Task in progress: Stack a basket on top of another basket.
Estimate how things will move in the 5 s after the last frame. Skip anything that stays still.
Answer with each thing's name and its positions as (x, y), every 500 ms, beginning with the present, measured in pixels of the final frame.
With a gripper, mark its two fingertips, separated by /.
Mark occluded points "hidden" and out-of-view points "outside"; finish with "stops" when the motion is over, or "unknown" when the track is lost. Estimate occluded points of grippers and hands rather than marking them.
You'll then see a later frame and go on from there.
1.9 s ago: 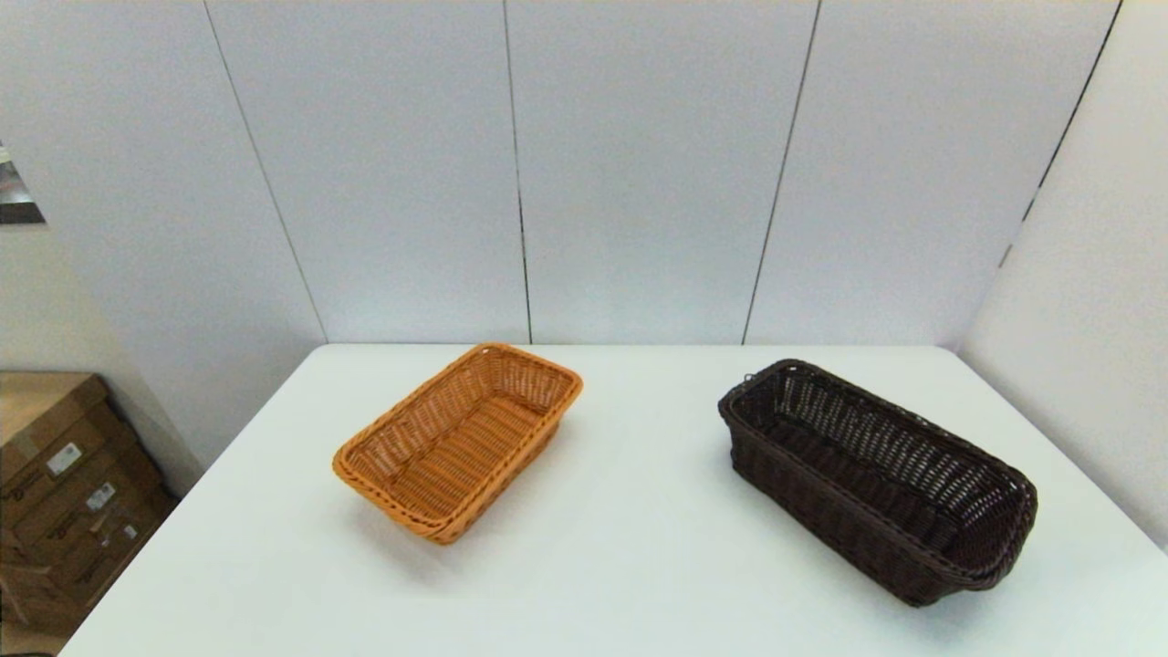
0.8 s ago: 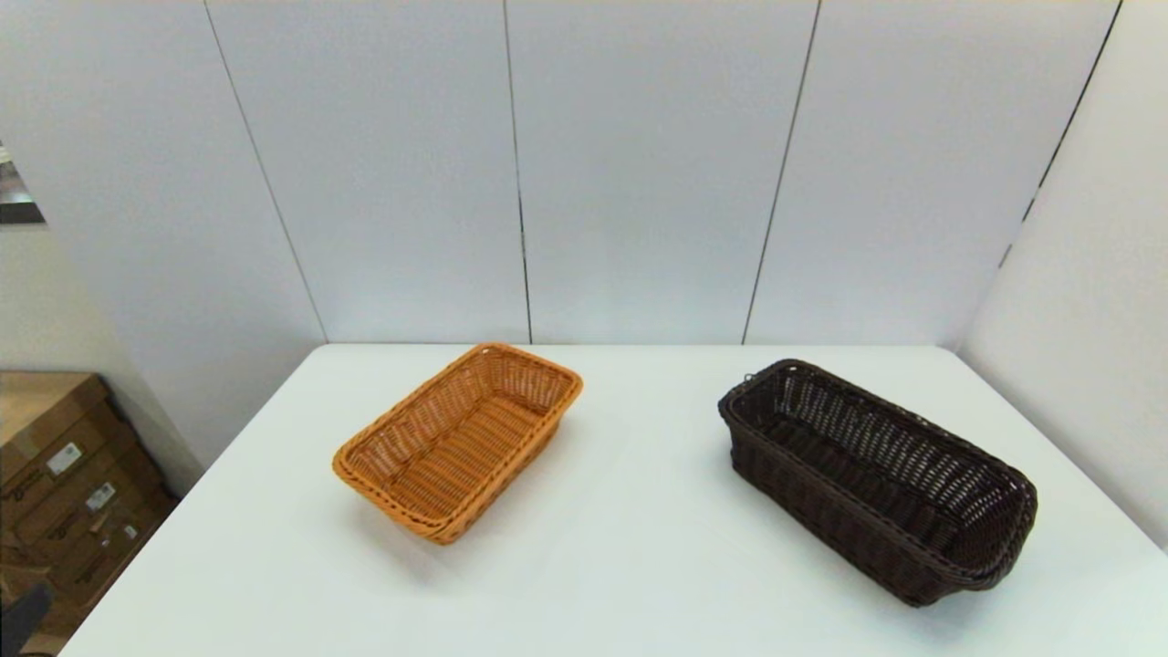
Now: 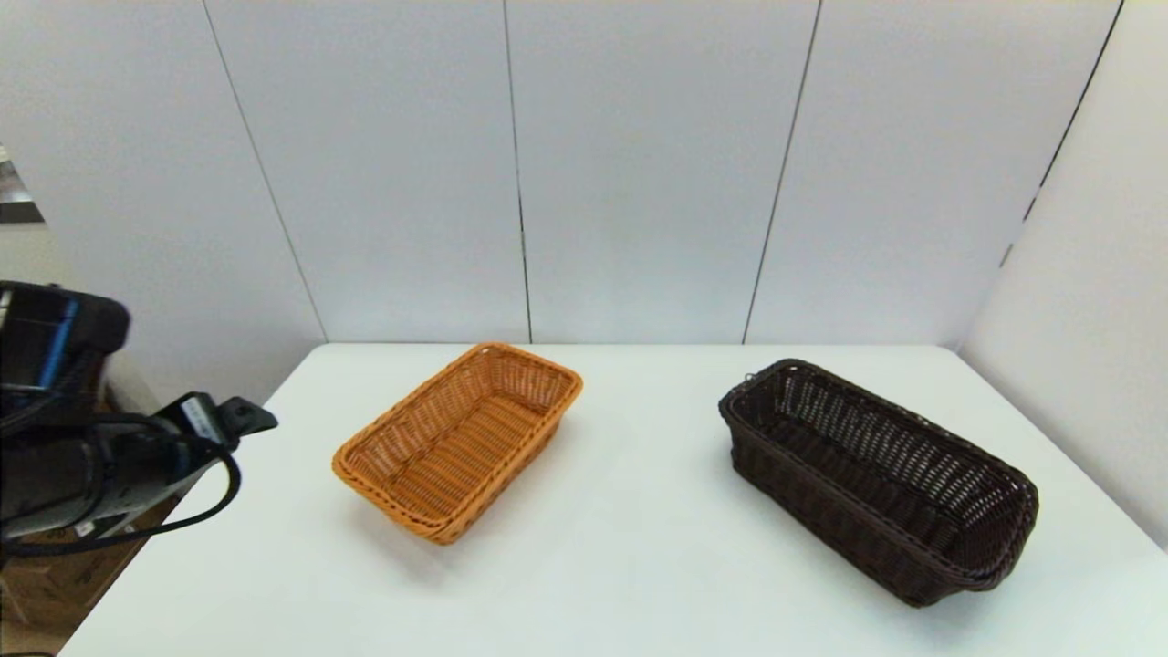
orange wicker basket: (460, 442) (460, 442) (460, 442) (460, 442) (460, 442) (460, 442) (458, 445) (467, 445) (478, 428) (526, 443) (576, 476)
robot's left gripper: (170, 483)/(270, 417) (311, 485)/(388, 425) (333, 513)/(403, 449) (342, 535)/(408, 466) (346, 544)/(410, 476) (361, 537)/(403, 493) (381, 516)/(390, 507) (389, 508)/(397, 499) (395, 483)/(403, 473) (420, 471)/(429, 462) (450, 502)/(462, 495)

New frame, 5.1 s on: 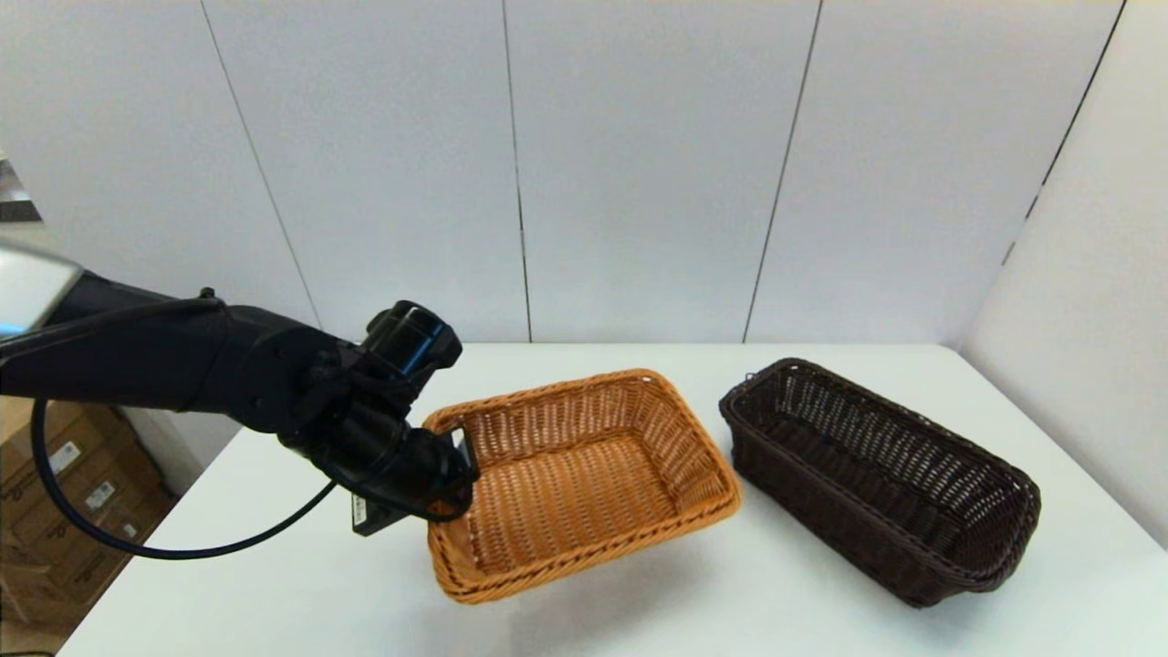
orange wicker basket: (580, 485) (607, 509) (619, 529) stops
robot's left gripper: (451, 506)/(463, 500) (467, 515)/(479, 510) (480, 523)/(492, 520) (483, 526)/(494, 523) (480, 528)/(491, 525) (470, 528)/(504, 518) (453, 516)/(516, 497) (411, 485)/(488, 459) (326, 464)/(420, 430) (120, 501)/(251, 462) outside/(12, 627)

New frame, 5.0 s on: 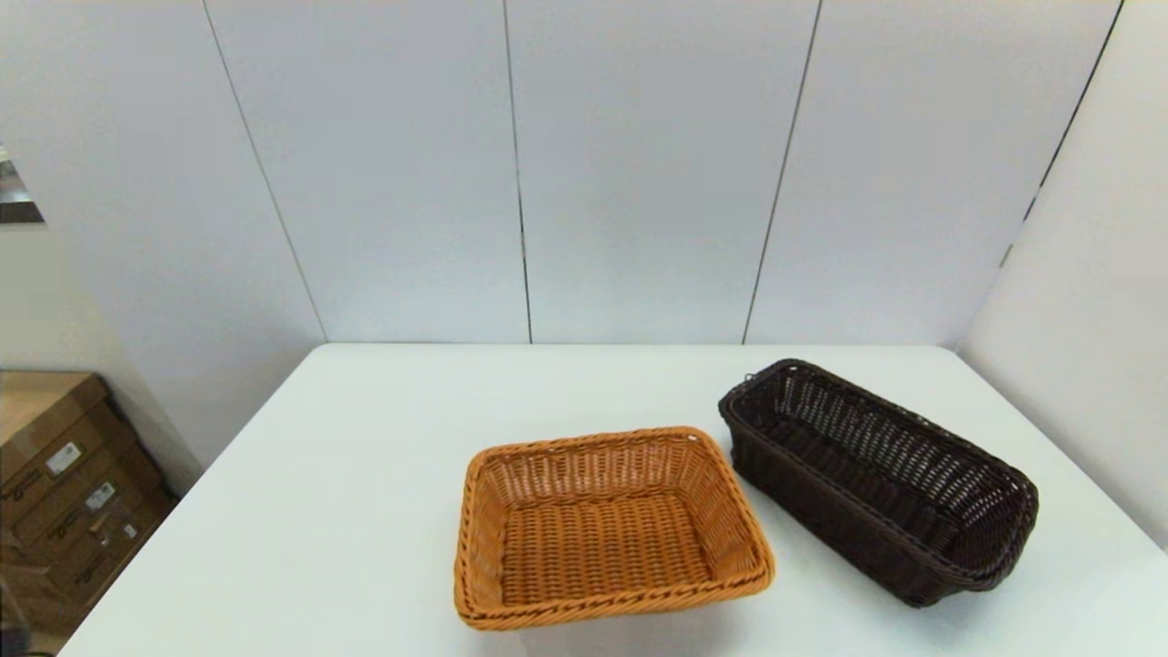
robot's left gripper: outside/(12, 627) outside outside outside outside outside outside outside outside outside outside

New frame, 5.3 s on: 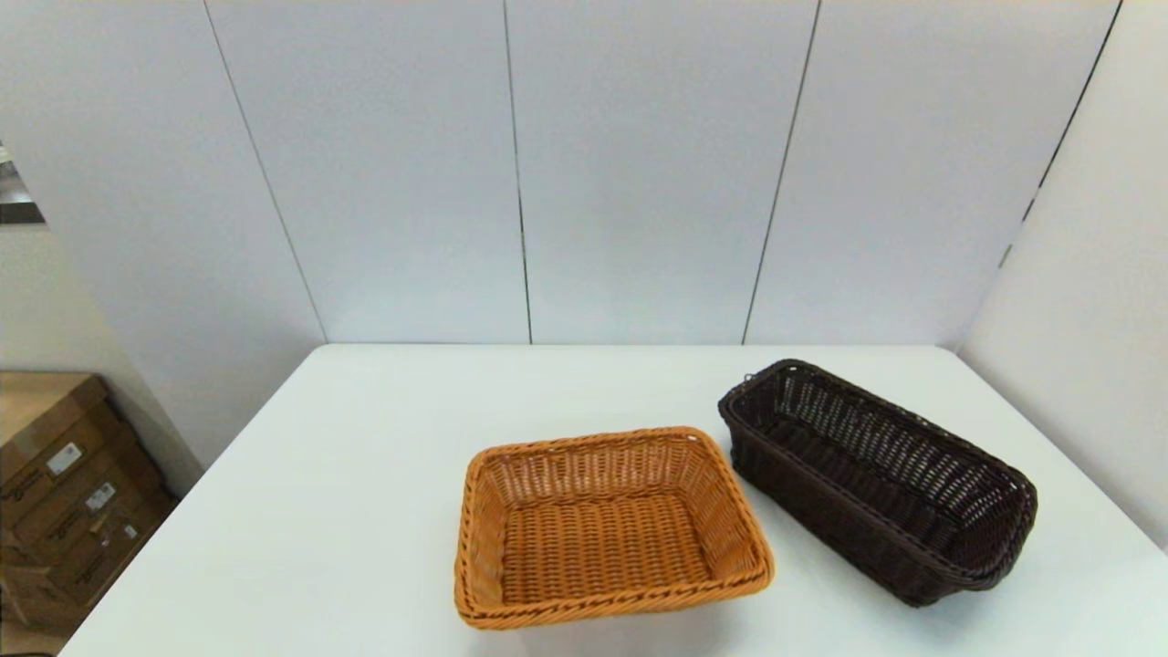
robot's right gripper: outside outside outside outside outside outside (1146, 444)/outside (1033, 466)/outside (950, 483)/(1072, 540) (953, 506)/(1068, 568) (935, 519)/(1044, 581)

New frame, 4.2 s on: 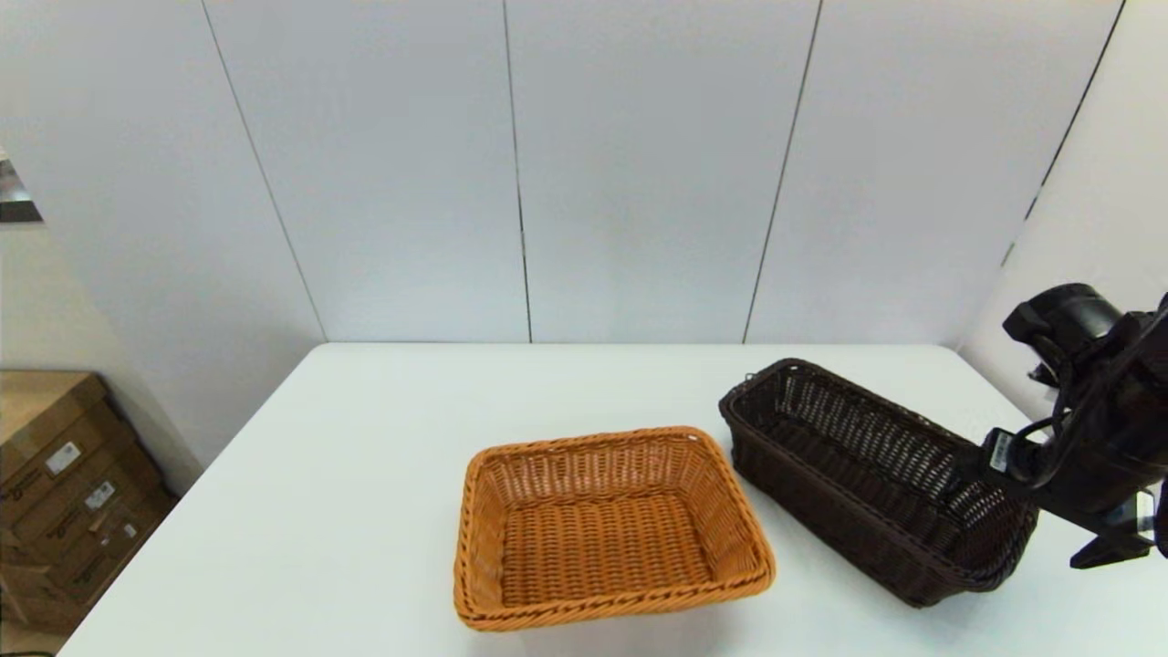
dark brown wicker basket: (878, 480) (878, 480) (878, 480) (876, 480) (873, 480) (871, 473) (877, 465) (895, 440) (916, 401) (902, 398) (821, 430)
robot's right gripper: (946, 495)/(1065, 554) (946, 513)/(1059, 575) (928, 521)/(1035, 583) (948, 539)/(1007, 574) (970, 555)/(984, 564) (971, 536)/(984, 545) (977, 515)/(989, 524) (986, 480)/(996, 491) (1007, 451)/(1016, 462) (1032, 435)/(1043, 447) (982, 471)/(994, 481)

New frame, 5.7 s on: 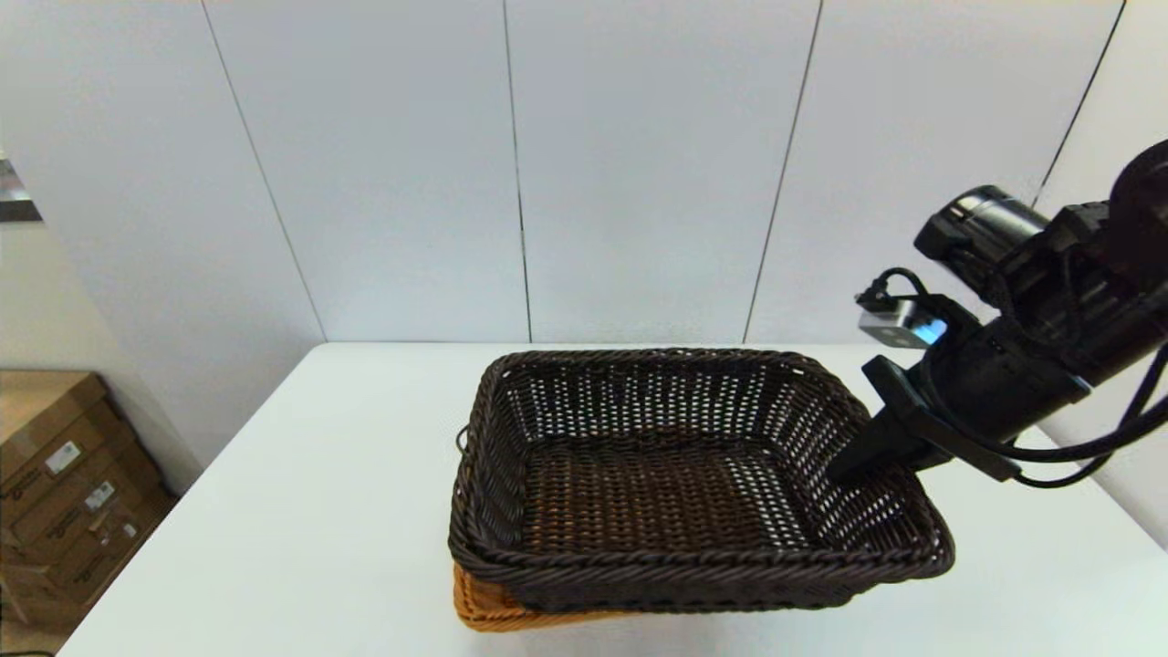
dark brown wicker basket: (694, 480) (664, 461) (649, 468) (644, 480) (632, 501) (624, 523) (621, 522) (618, 508) (614, 495) stops
robot's right gripper: (833, 473)/(844, 478) (787, 449)/(797, 453) (767, 453)/(776, 457) (759, 462)/(768, 466) (748, 476)/(758, 479) (738, 484)/(747, 487) (736, 470)/(746, 474) (740, 450)/(749, 454) (724, 447)/(733, 451) (710, 437)/(718, 441) (705, 444)/(713, 447)

